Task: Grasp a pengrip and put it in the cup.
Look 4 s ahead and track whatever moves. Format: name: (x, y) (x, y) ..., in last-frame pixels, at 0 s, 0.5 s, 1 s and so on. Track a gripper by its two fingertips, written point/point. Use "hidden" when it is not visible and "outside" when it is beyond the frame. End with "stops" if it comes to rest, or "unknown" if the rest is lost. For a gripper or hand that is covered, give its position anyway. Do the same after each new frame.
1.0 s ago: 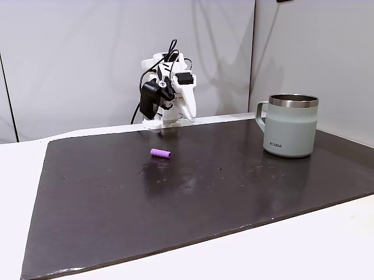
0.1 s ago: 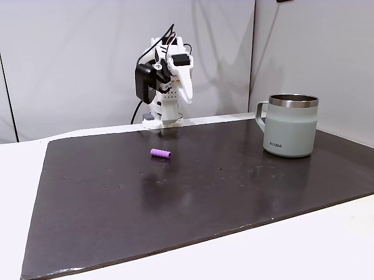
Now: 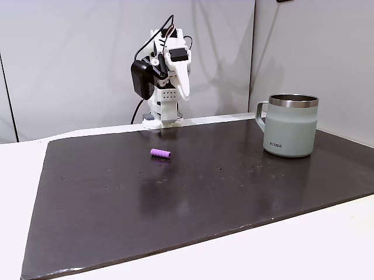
purple pen grip: (161, 153) (161, 153) (161, 153) (160, 155) (159, 150) (203, 96) (263, 81) hidden hidden
white robot gripper: (187, 99)/(187, 100) (167, 118)/(171, 118) (156, 146)/(164, 139) (151, 161)/(160, 151) (153, 156)/(159, 149) (201, 100)/(202, 96) (265, 84)/(259, 81) (296, 78)/(281, 83) (314, 73)/(292, 85)

